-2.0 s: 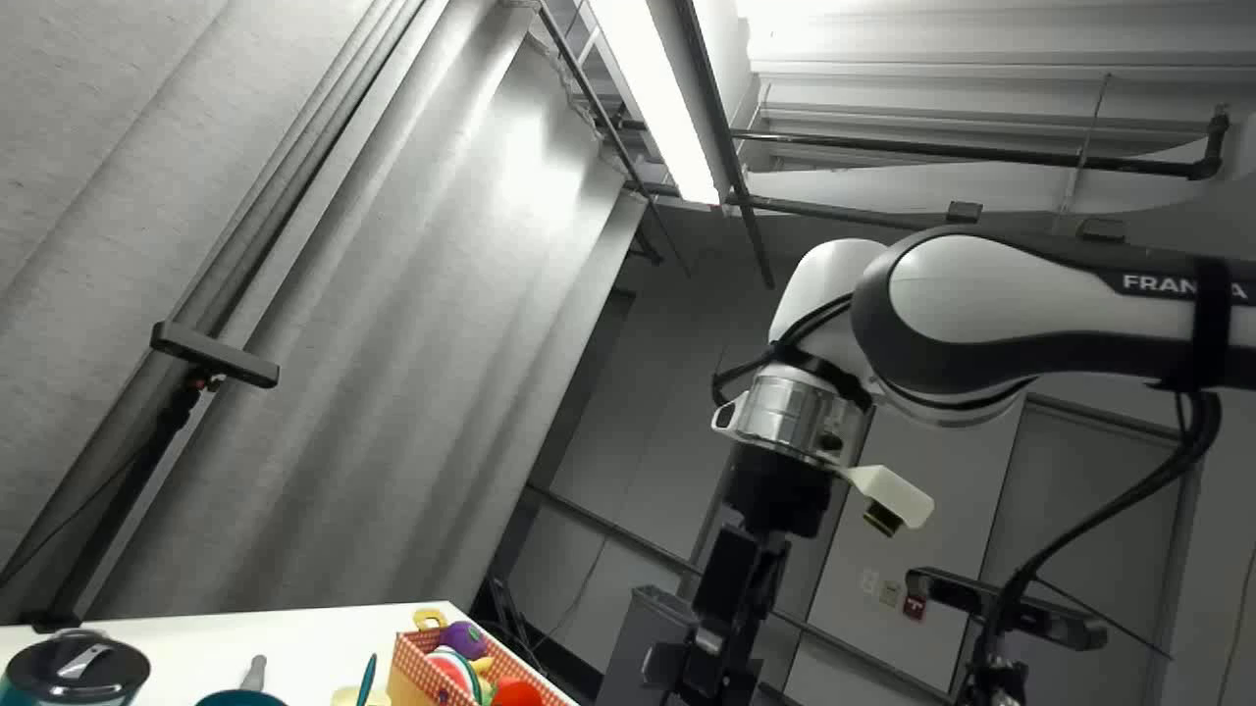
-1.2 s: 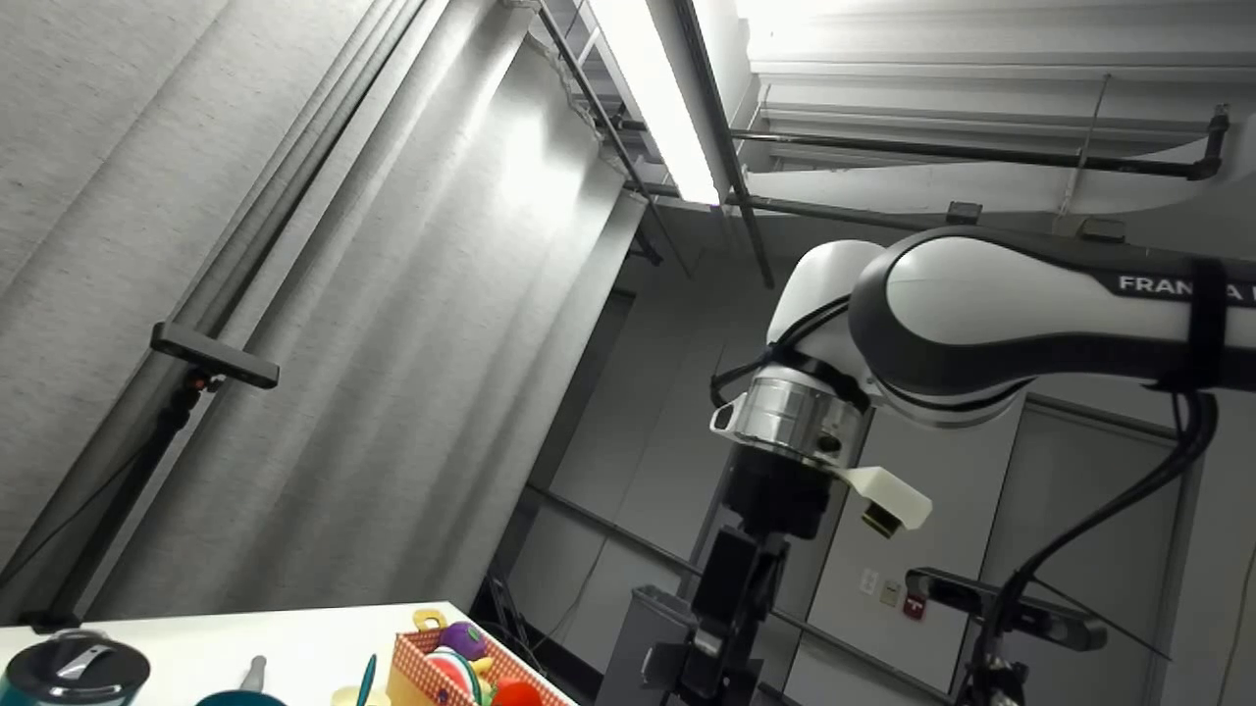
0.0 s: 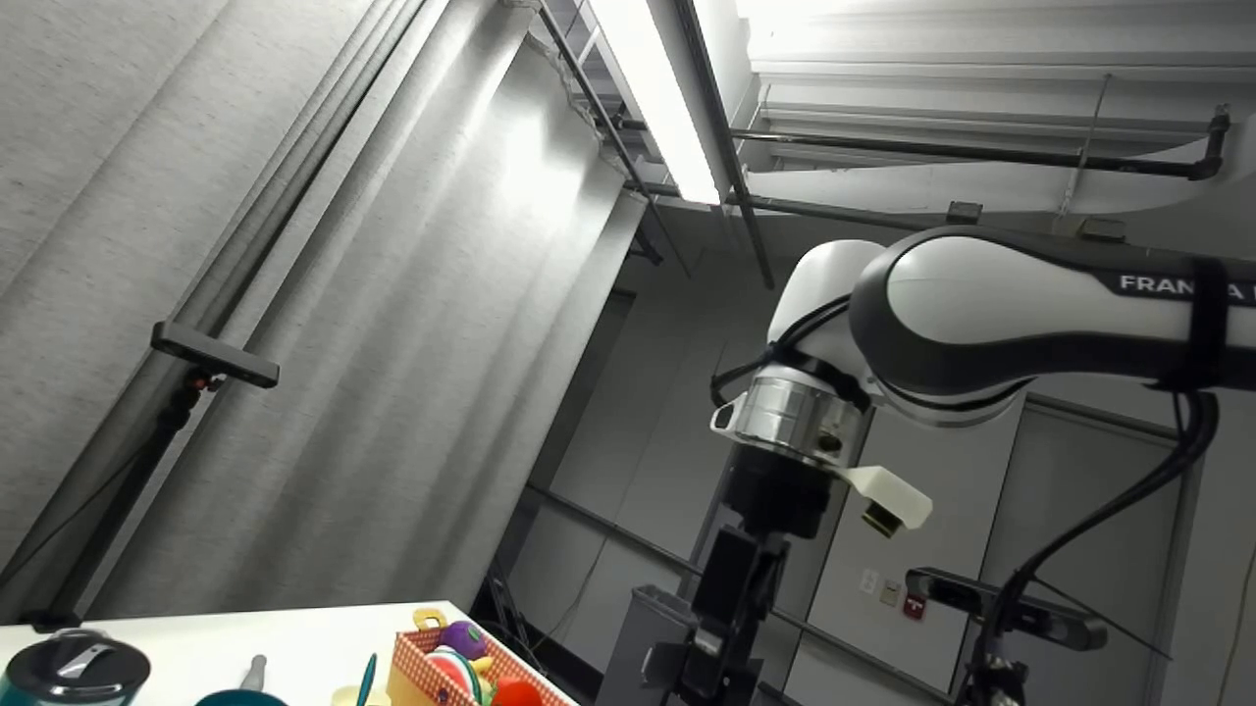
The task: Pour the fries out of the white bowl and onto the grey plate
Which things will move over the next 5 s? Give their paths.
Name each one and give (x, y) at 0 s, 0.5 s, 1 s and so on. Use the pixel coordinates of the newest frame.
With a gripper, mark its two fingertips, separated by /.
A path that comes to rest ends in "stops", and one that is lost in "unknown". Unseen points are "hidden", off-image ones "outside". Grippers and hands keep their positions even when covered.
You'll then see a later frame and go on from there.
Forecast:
gripper: (734, 660)/(700, 684) (730, 666)/(696, 691) (695, 692)/outside (617, 702)/outside outside outside outside outside outside outside outside

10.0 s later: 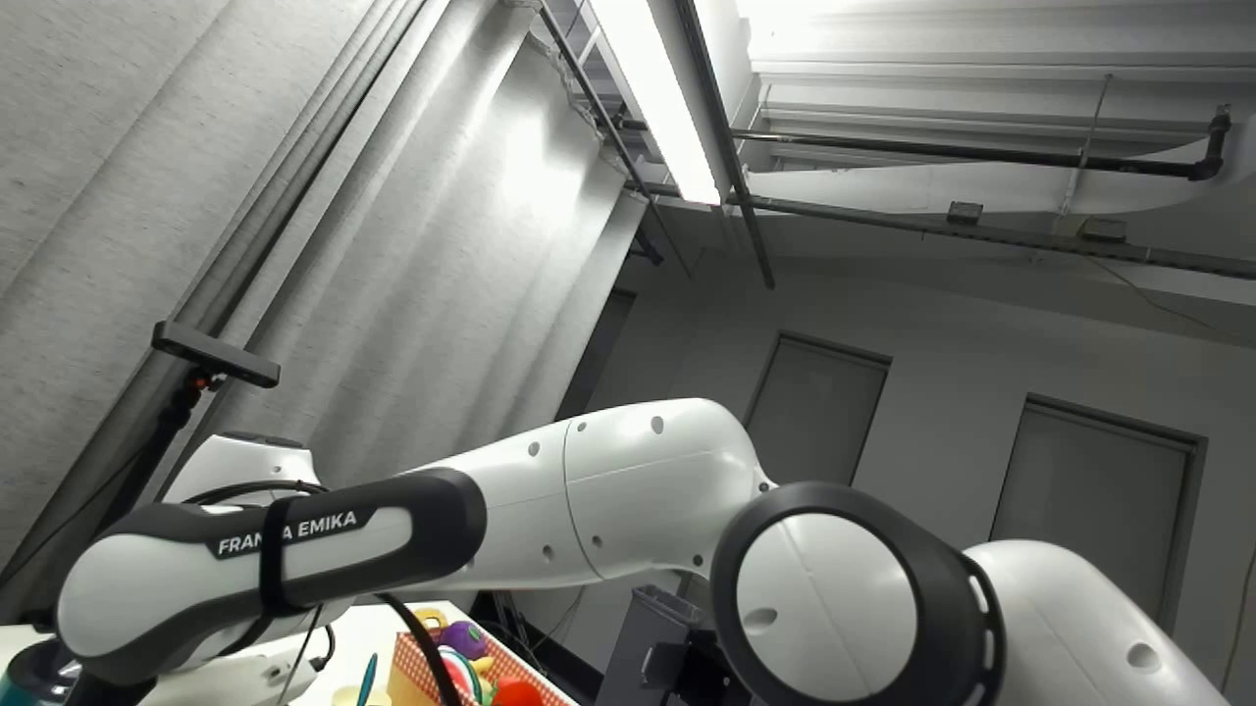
gripper: outside outside outside outside outside outside outside outside outside (169, 701)/(166, 704) (224, 662)/(221, 665)

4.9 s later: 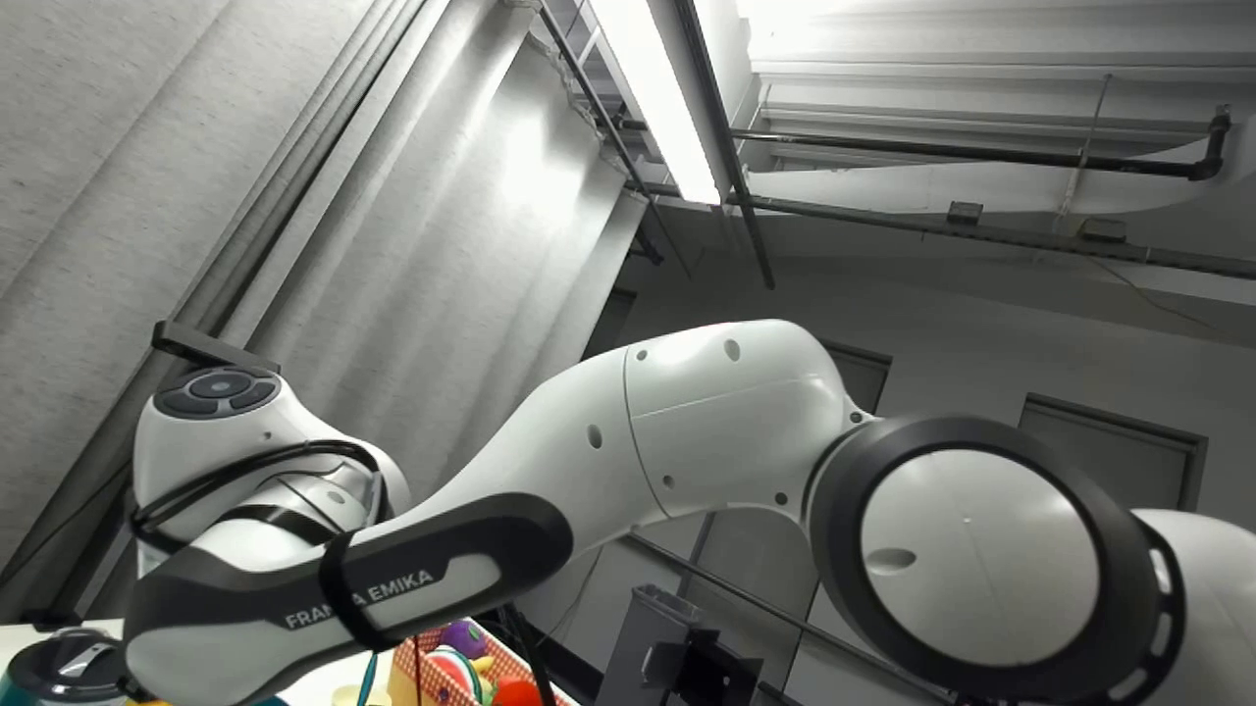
yellow fries: (153, 702) (157, 688) (161, 675) hidden hidden hidden hidden hidden hidden hidden hidden
gripper: (211, 678)/(208, 681) (243, 627)/(241, 630) (248, 611)/(246, 614) (260, 604)/(258, 606) (270, 592)/(268, 595) (272, 583)/(269, 586) (269, 585)/(267, 588) (277, 552)/(274, 554) (284, 542)/(282, 544) (256, 595)/(253, 597) (198, 669)/(194, 671)

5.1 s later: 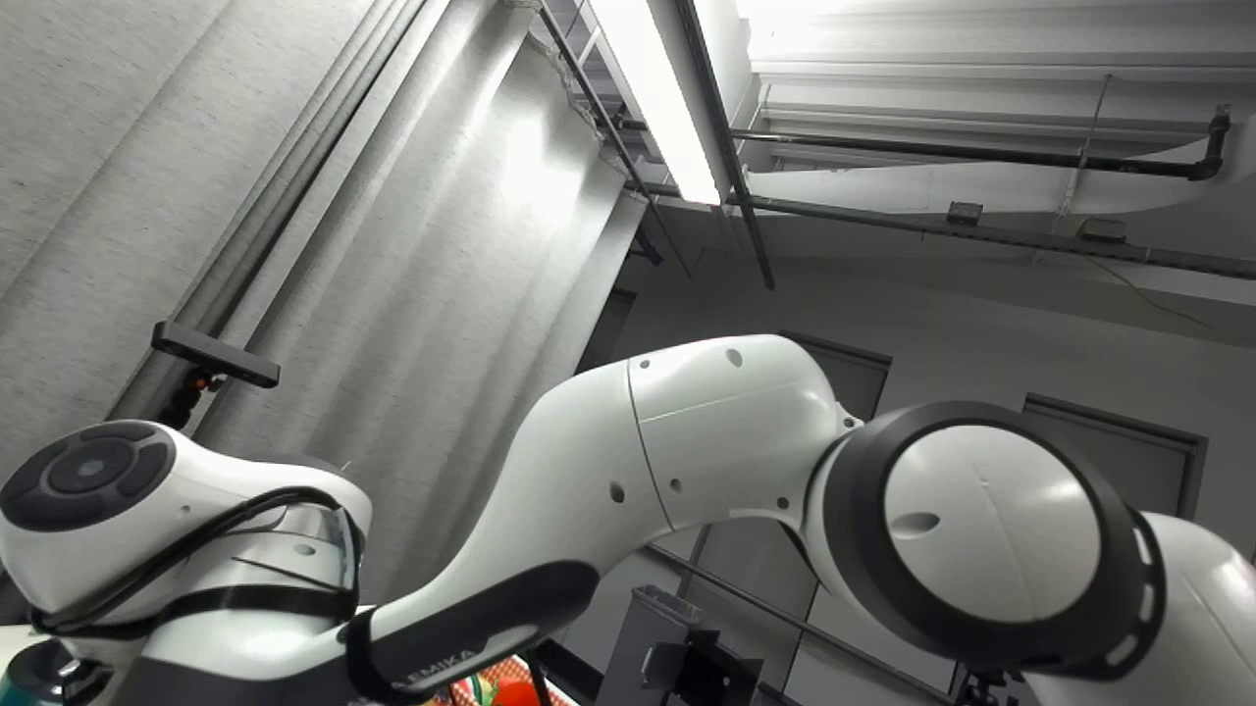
gripper: (189, 677)/(186, 679) (235, 685)/(231, 686) outside outside outside outside outside outside outside outside outside

